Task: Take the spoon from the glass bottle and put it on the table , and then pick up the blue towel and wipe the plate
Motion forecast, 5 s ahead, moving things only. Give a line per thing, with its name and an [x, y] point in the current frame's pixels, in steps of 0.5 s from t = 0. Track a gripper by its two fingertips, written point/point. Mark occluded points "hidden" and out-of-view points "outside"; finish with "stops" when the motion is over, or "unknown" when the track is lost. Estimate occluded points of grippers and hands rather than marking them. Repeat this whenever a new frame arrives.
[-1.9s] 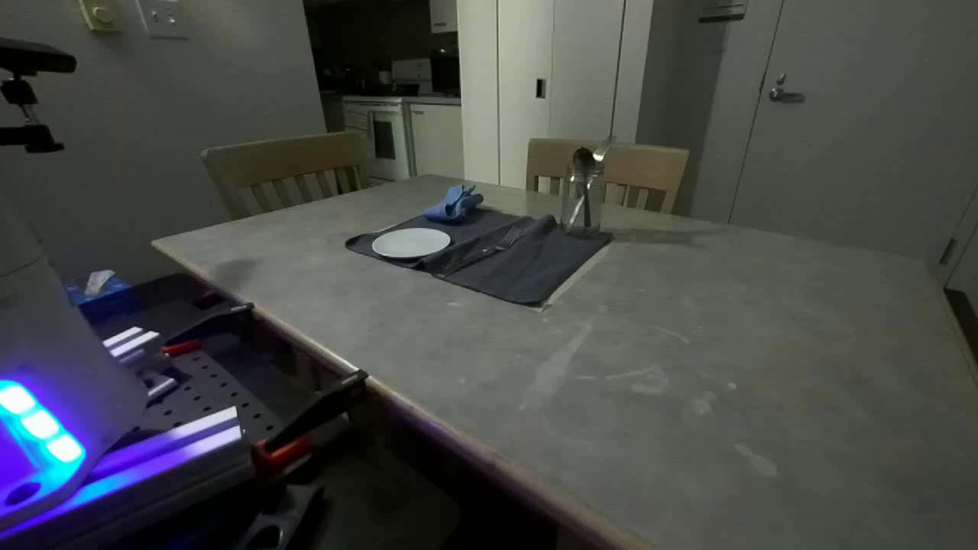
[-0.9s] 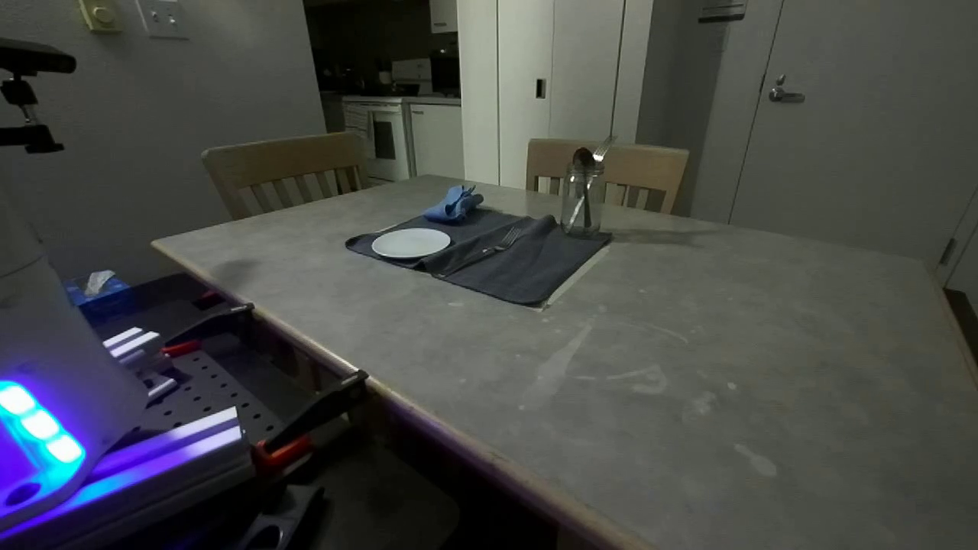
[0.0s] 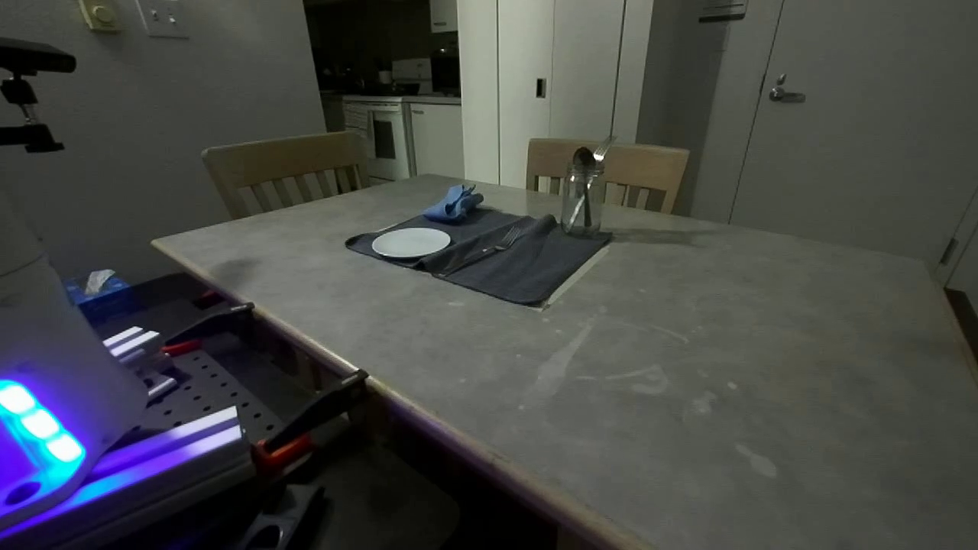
gripper: outside outside [529, 18]/[472, 2] [561, 53]/[525, 31] [572, 70]/[539, 50] [593, 108]/[570, 87] [610, 111]/[596, 91] [606, 144]/[598, 124] [591, 163]/[586, 143] [588, 161]/[585, 148] [588, 166]/[586, 155]

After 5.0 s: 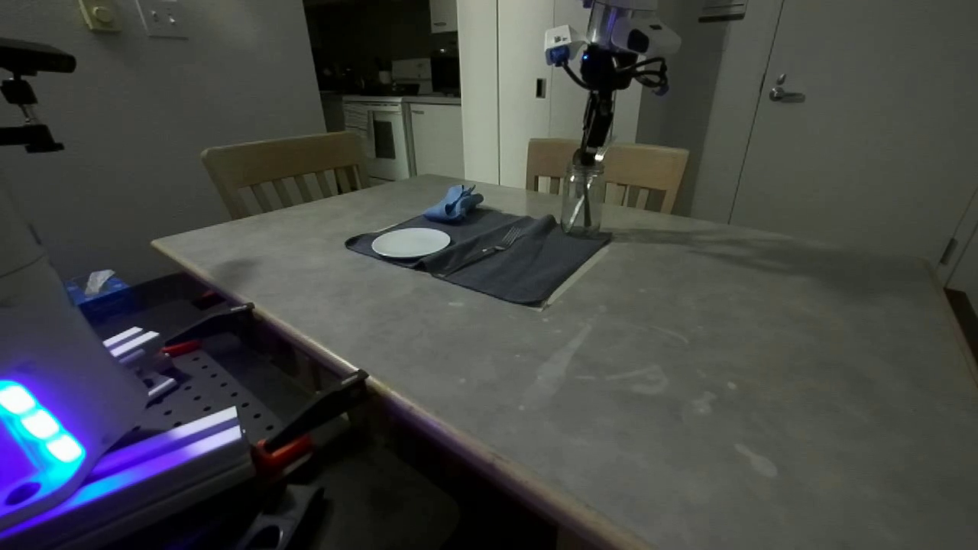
metal spoon: [585, 186] [588, 183] [590, 177] [595, 159] [601, 141] [600, 95] [572, 81] [542, 123] [530, 192] [532, 217] [531, 226]
gripper: [588, 166]/[586, 155] [588, 164]/[588, 160] [589, 158]/[589, 157] [593, 150]/[593, 148] [601, 120]/[600, 119] [600, 74]/[600, 72] [575, 58]/[575, 57] [549, 101]/[548, 101] [538, 178]/[538, 178] [542, 202]/[542, 202] [544, 212]/[544, 212]

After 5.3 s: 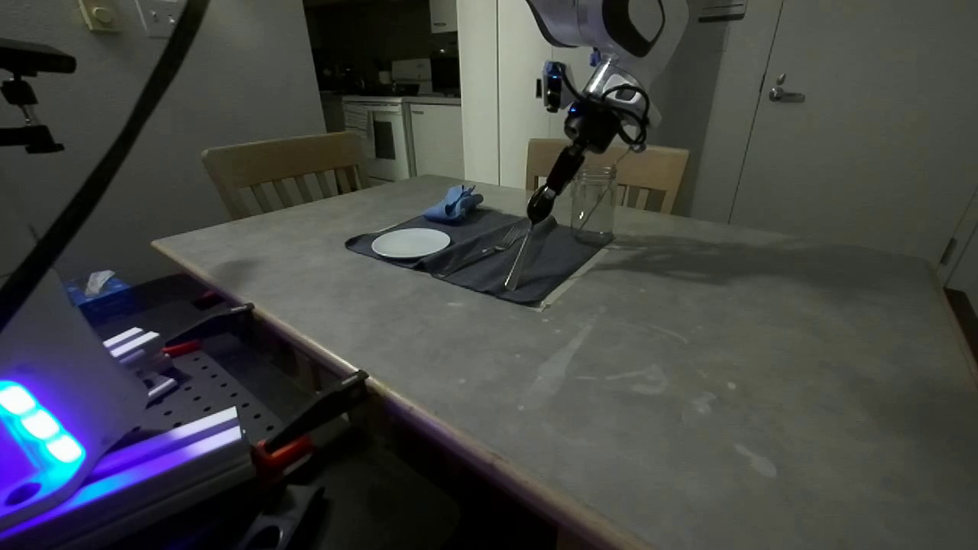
metal spoon: [529, 229] [530, 244] [532, 258] stops
gripper: [540, 214]/[540, 214] [536, 215]/[536, 215] [535, 220]/[533, 223] [548, 197]/[541, 201] [530, 146]/[511, 145] [523, 140]/[500, 140] [480, 160]/[453, 159] [473, 167]/[443, 166] [472, 179]/[434, 174] [483, 192]/[440, 188] [471, 192]/[430, 186]

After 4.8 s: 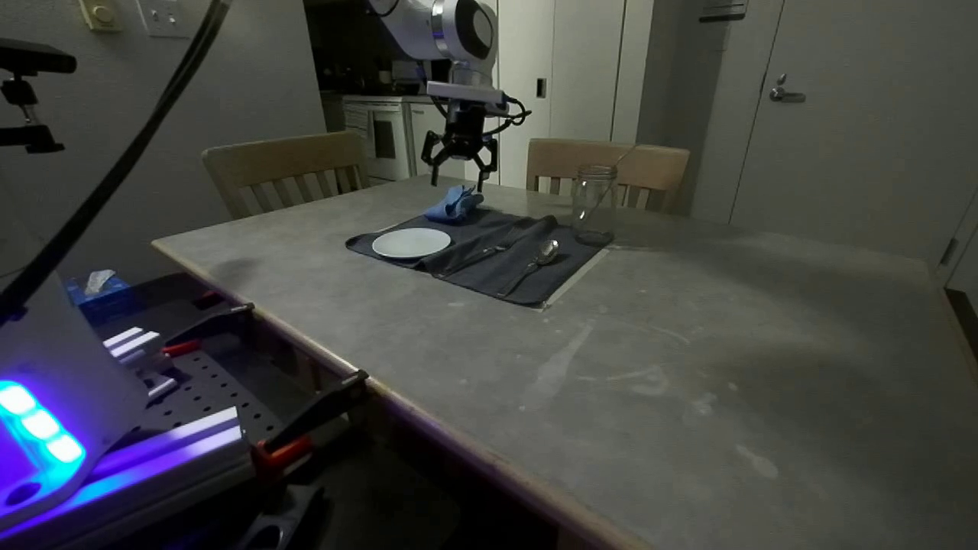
blue towel: [454, 205] [454, 205] [453, 205] [452, 206] [451, 205] [445, 192] [426, 184] [403, 203] [410, 225] [415, 233] [418, 237]
gripper: [478, 192]/[436, 187] [462, 198]/[423, 190] [455, 209]/[423, 201] [448, 210]/[436, 208] [444, 205]/[443, 205] [440, 187]/[439, 187] [423, 170]/[422, 169] [400, 193]/[399, 192] [413, 231]/[412, 230] [418, 236]/[417, 235] [424, 241]/[423, 240]

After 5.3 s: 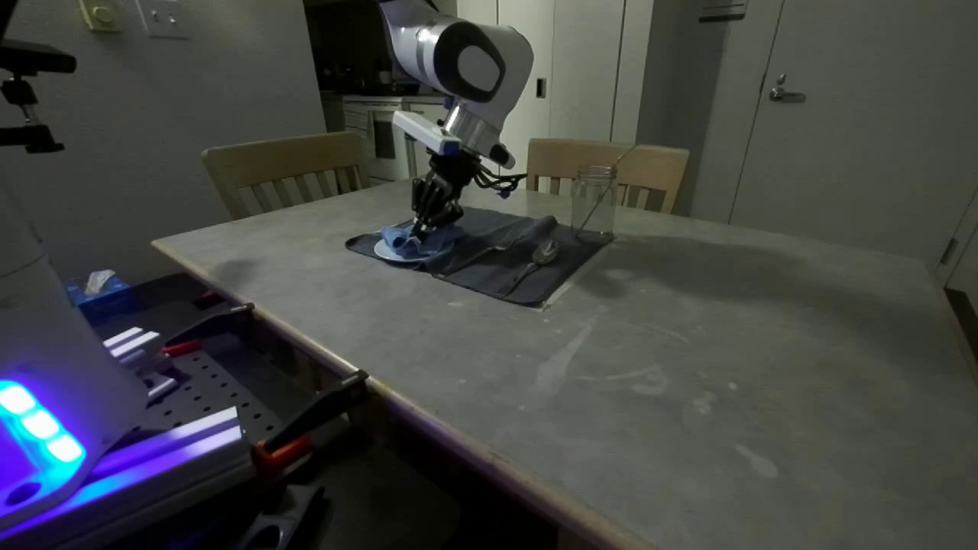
blue towel: [420, 240] [415, 242] [411, 242] [417, 238] [412, 239] [406, 240] [403, 240] [411, 229] [430, 208] stops
gripper: [416, 242]/[416, 242] [403, 246]/[402, 245] [399, 243]/[399, 242] [412, 240]/[411, 240] [411, 243]/[411, 243] [387, 252]/[387, 251] [393, 244]/[392, 243] [408, 221]/[407, 221] [423, 184]/[422, 183] [429, 164]/[428, 164] [429, 197]/[428, 196]

